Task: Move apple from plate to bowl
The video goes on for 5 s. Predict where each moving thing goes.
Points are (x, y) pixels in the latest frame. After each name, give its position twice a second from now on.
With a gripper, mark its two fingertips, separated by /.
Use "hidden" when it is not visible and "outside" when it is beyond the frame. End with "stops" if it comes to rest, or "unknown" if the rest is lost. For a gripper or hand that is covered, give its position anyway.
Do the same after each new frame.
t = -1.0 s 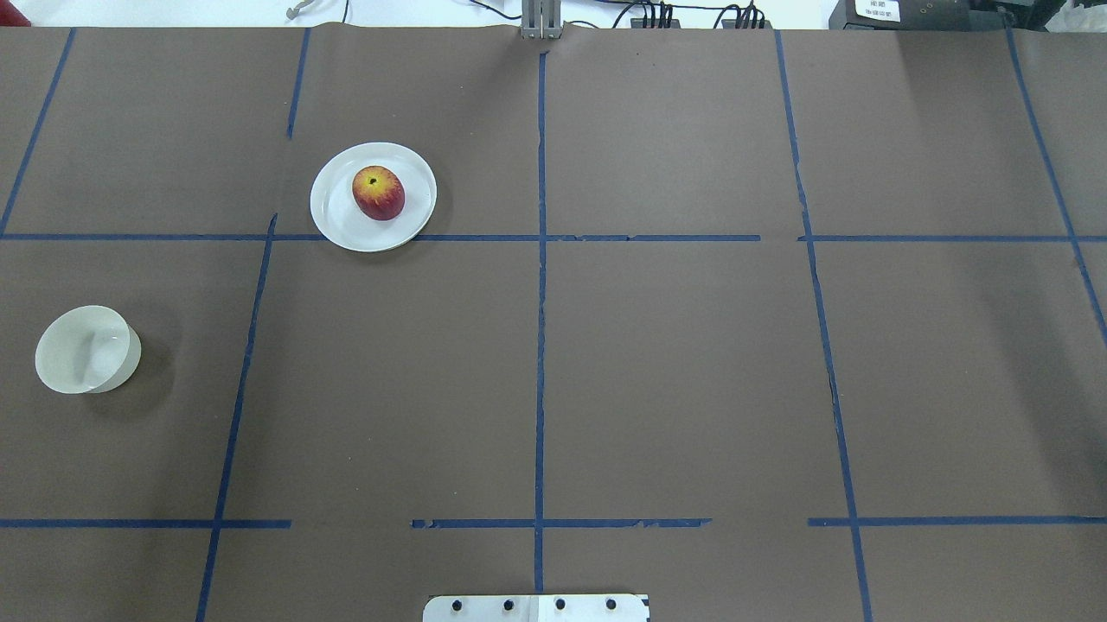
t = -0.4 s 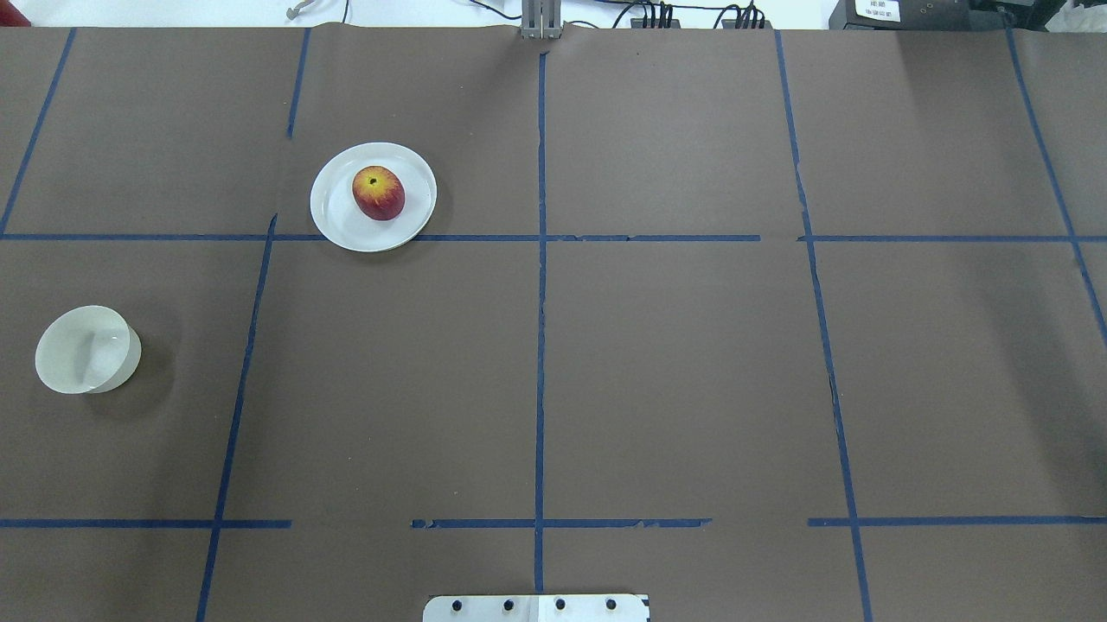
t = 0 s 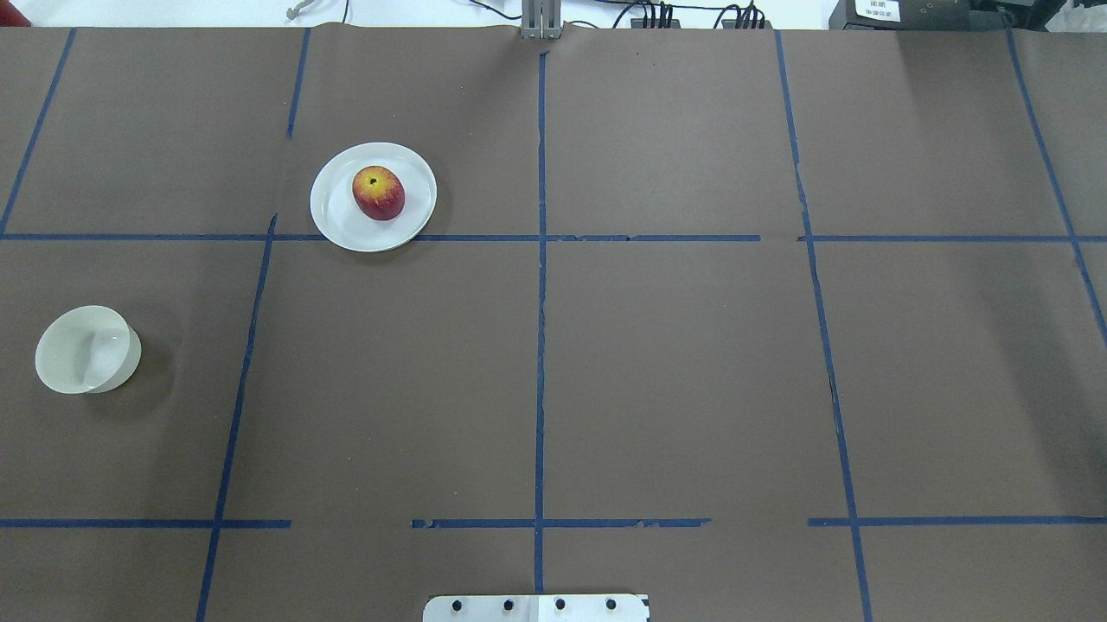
red and yellow apple: (379, 192) (379, 192) (379, 192) (379, 192) (379, 192) (379, 192) (379, 193) (363, 201) (281, 229) (199, 258) (107, 314)
robot's left gripper: outside outside (64, 215)/(132, 201) (229, 216)/(294, 196) (311, 186)/(370, 163) (334, 179)/(391, 159) (346, 196)/(401, 178) (360, 203)/(403, 189) (336, 186)/(380, 170) (195, 240)/(246, 232) (77, 316)/(131, 310)

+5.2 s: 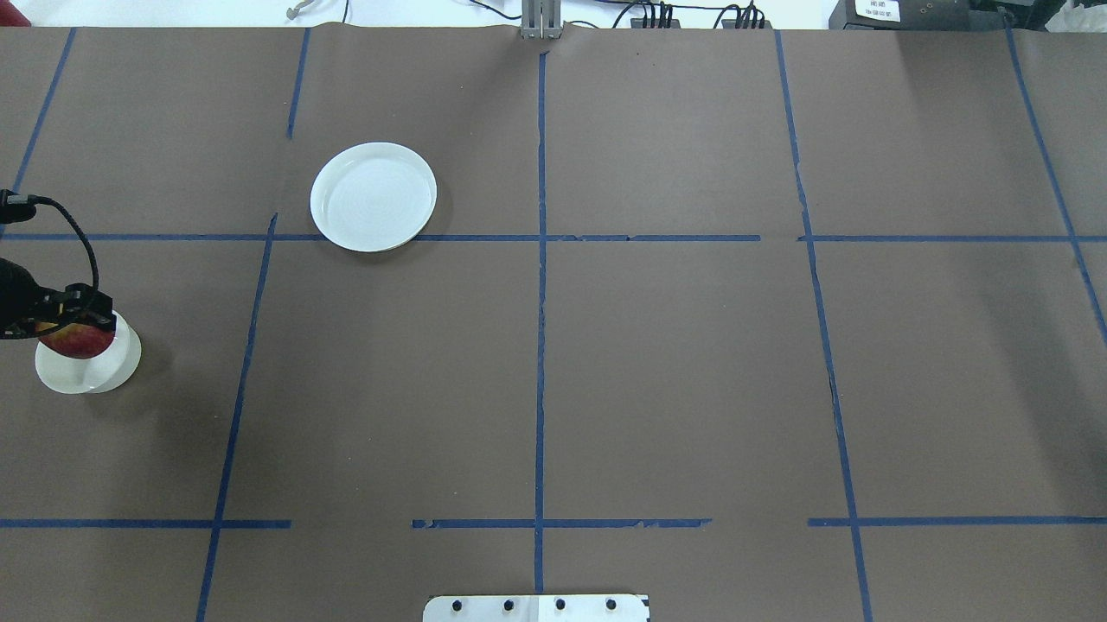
red and yellow apple: (76, 335) (63, 353) (68, 361) (76, 363) stops
robot's left gripper: (57, 329)/(111, 323) (42, 347)/(97, 340) (48, 358)/(102, 352) (51, 364)/(106, 358) (45, 362)/(116, 354) (25, 358)/(97, 351) outside outside outside outside outside

